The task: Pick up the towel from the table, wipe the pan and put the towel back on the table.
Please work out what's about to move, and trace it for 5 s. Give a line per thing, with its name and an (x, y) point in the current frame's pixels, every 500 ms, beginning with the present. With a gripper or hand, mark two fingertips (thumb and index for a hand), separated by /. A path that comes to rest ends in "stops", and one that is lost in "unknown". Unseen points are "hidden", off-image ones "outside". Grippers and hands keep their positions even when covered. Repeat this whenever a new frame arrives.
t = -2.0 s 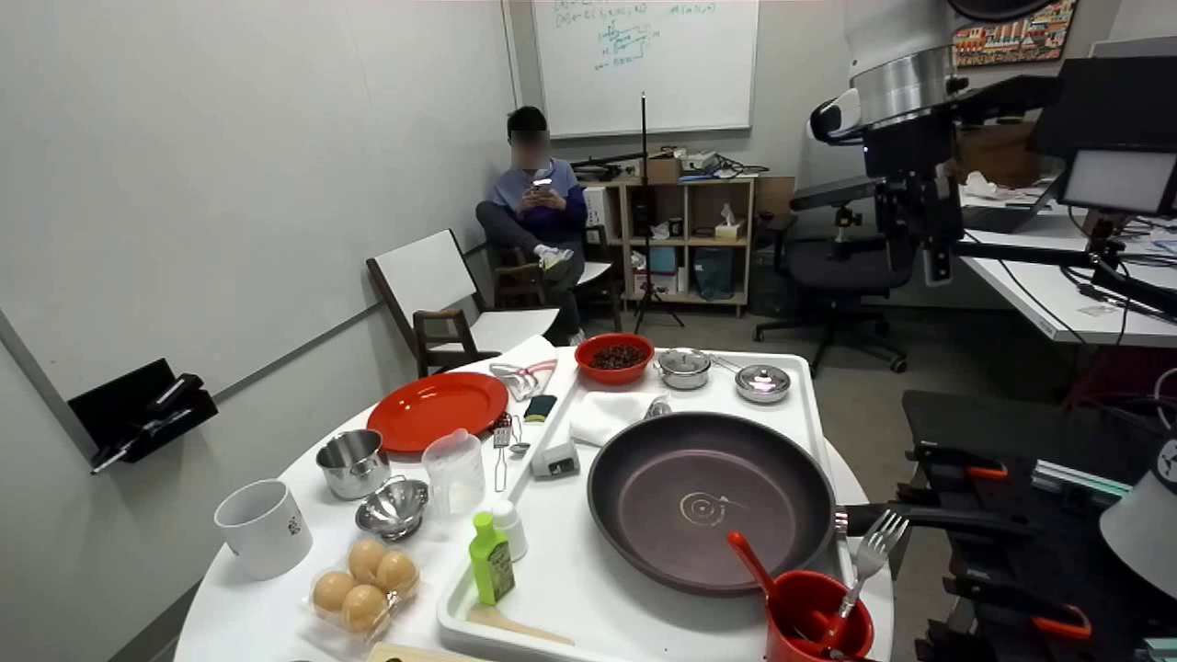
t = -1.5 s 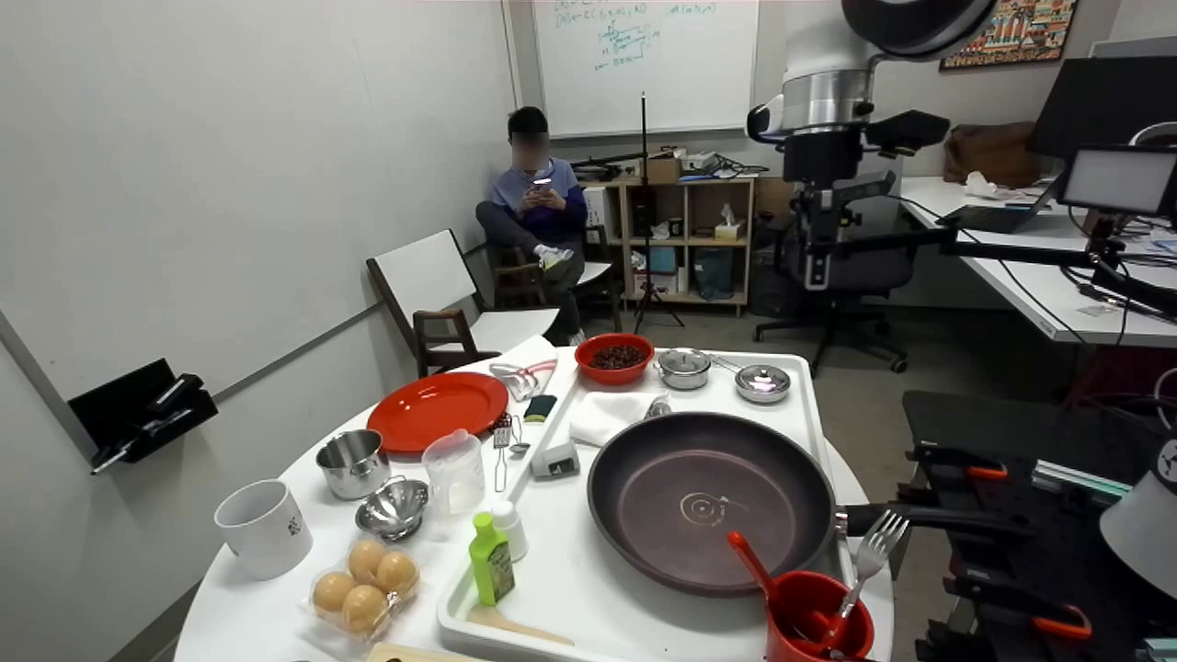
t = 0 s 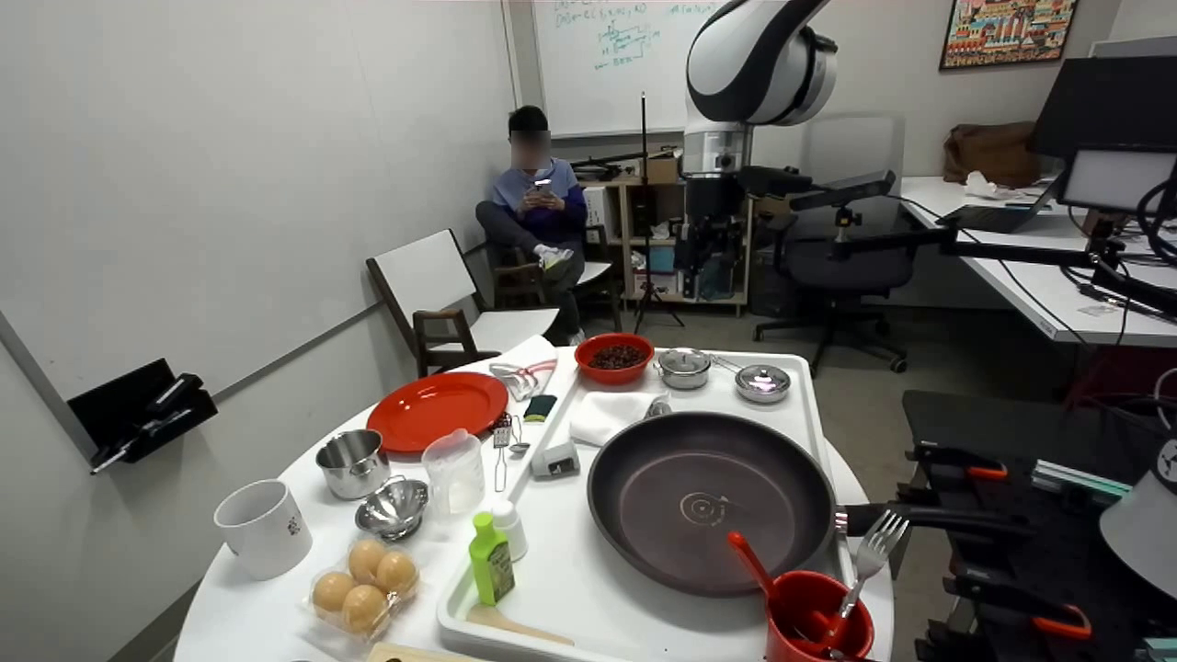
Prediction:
white towel: (616, 419) (616, 419) (616, 419) (616, 419) (616, 419) (616, 419) (616, 419) (624, 411) (611, 403) (580, 374) (616, 373)
gripper: (723, 291)/(693, 301) (690, 313)/(658, 327) (665, 342)/(633, 360) (647, 357)/(616, 376) (645, 374)/(615, 394) (646, 387)/(616, 408) (644, 399)/(626, 412) (644, 402)/(638, 405) (626, 390)/(620, 392) (589, 358)/(582, 359) (634, 360)/(629, 361)

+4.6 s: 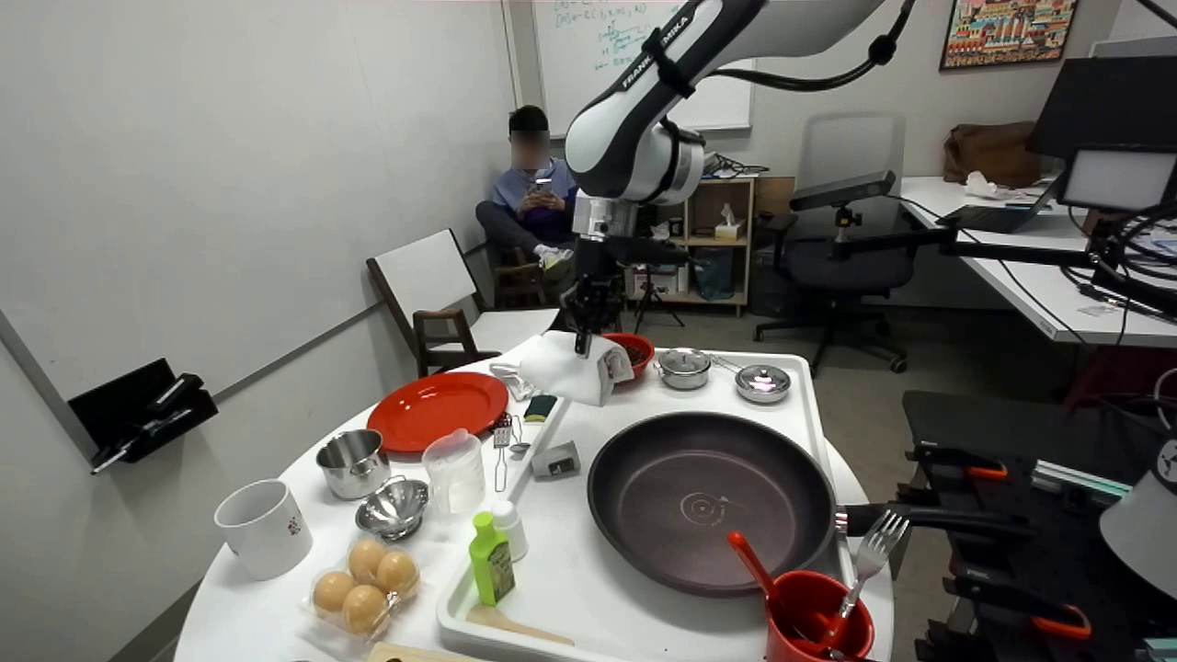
white towel: (574, 368) (627, 378) (672, 405) (665, 434) (665, 445) (667, 452) (668, 465) (668, 486) (675, 515) (701, 529) (742, 520)
gripper: (592, 355)/(585, 356) (646, 363)/(641, 365) (687, 387)/(683, 390) (676, 414)/(673, 418) (675, 435)/(672, 440) (674, 435)/(671, 440) (678, 445)/(675, 450) (677, 468)/(674, 473) (673, 496)/(672, 502) (707, 531)/(709, 539) (747, 511)/(750, 519)

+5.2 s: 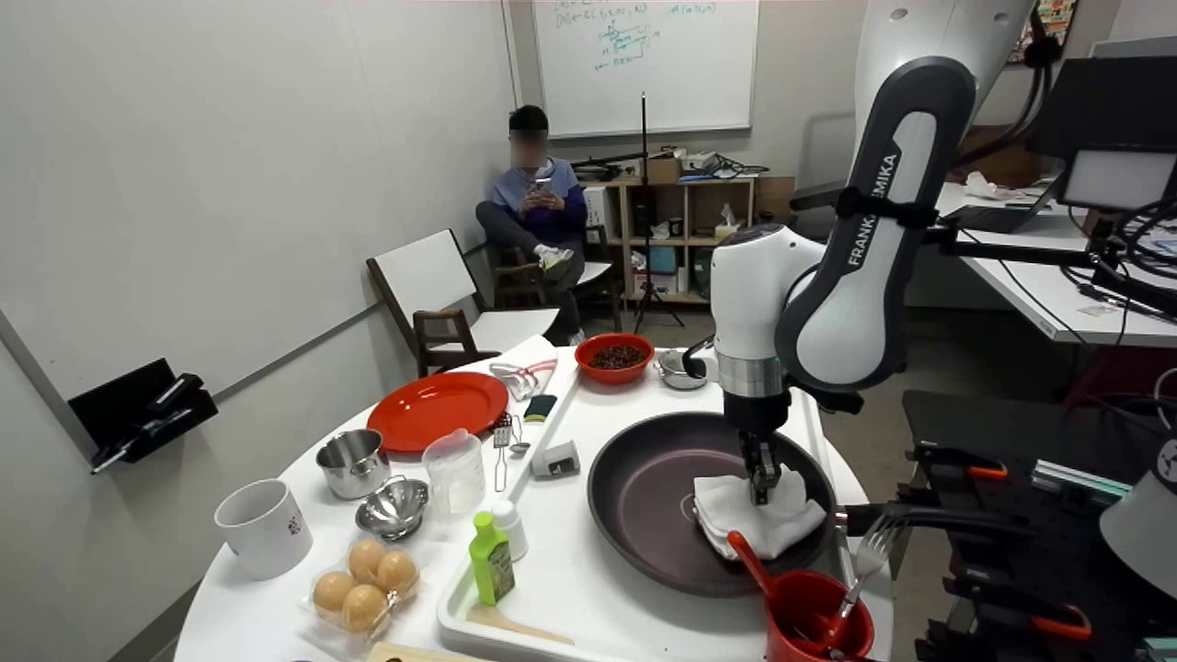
white towel: (758, 517) (742, 477) (720, 456) (720, 470) (716, 495) (709, 527) (689, 532) (651, 507) (643, 475) (657, 458) (688, 459)
gripper: (754, 494)/(757, 501) (743, 458)/(745, 464) (722, 430)/(721, 437) (724, 456)/(724, 464) (715, 479)/(716, 487) (708, 516)/(711, 525) (692, 524)/(694, 533) (646, 492)/(647, 500) (640, 462)/(640, 470) (657, 448)/(657, 455) (685, 438)/(685, 445)

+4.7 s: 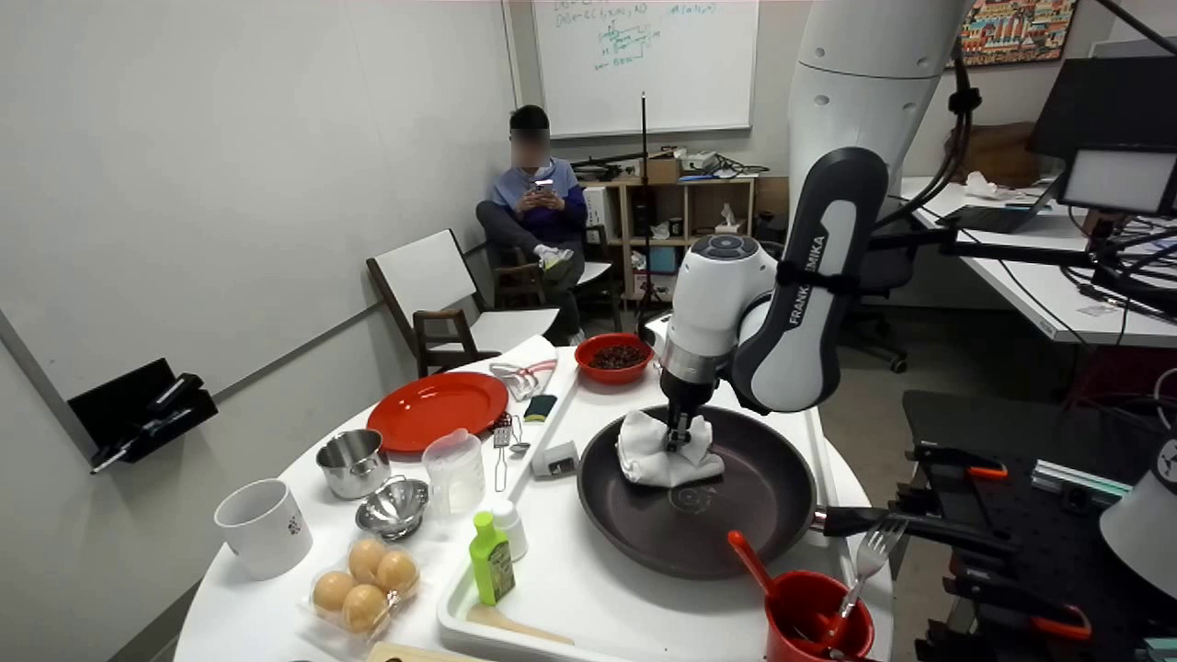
white towel: (666, 452) (707, 465) (735, 491) (747, 519) (736, 530) (693, 523) (655, 482) (644, 465) (621, 393) (639, 344) (700, 368)
hand on the left: (537, 189)/(546, 195) (537, 189)/(546, 195) (537, 189)/(546, 195) (537, 189)/(546, 195) (537, 189)/(546, 195) (524, 181)/(529, 186) (520, 136)/(522, 127) (534, 131)/(545, 127) (538, 150)/(546, 142) (538, 164)/(546, 157) (531, 166)/(538, 160)
gripper: (669, 441)/(669, 448) (704, 445)/(705, 453) (740, 476)/(744, 483) (747, 500)/(752, 508) (736, 522)/(741, 531) (691, 506)/(695, 514) (656, 463)/(658, 471) (650, 447)/(650, 454) (614, 369)/(612, 375) (646, 326)/(643, 330) (711, 356)/(709, 361)

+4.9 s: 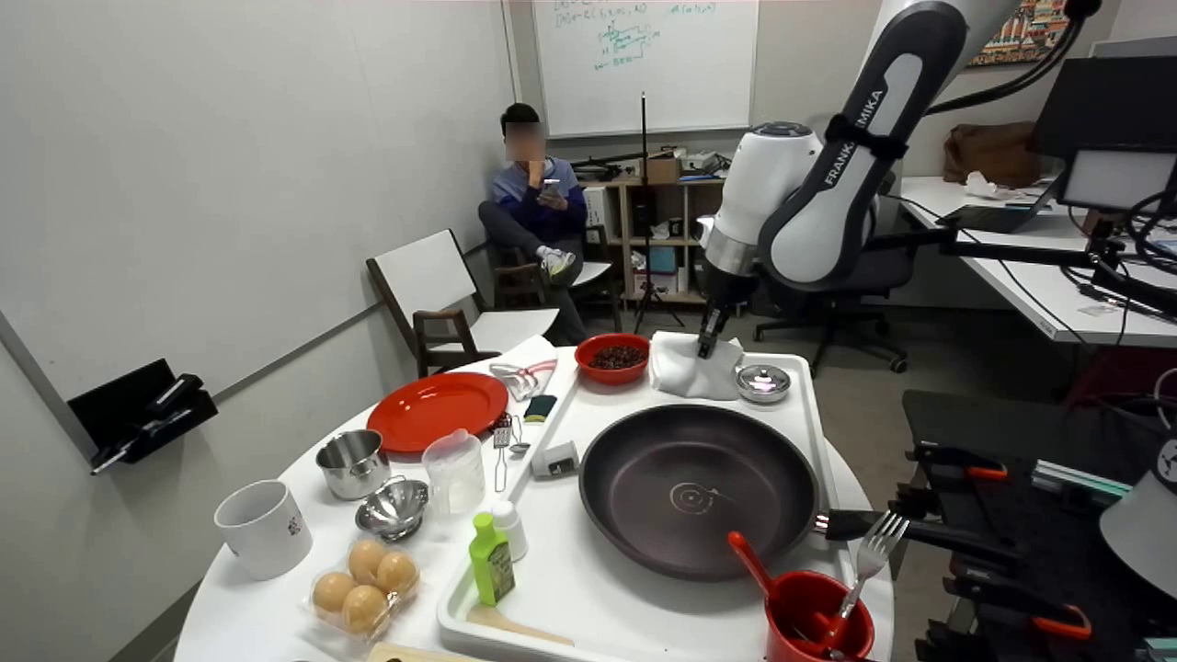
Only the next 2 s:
white towel: (695, 366) (735, 378) (736, 389) (734, 399) (732, 408)
gripper: (702, 350)/(700, 355) (740, 362)/(738, 367) (745, 371)/(743, 377) (740, 381)/(733, 406) (730, 374)/(720, 409)

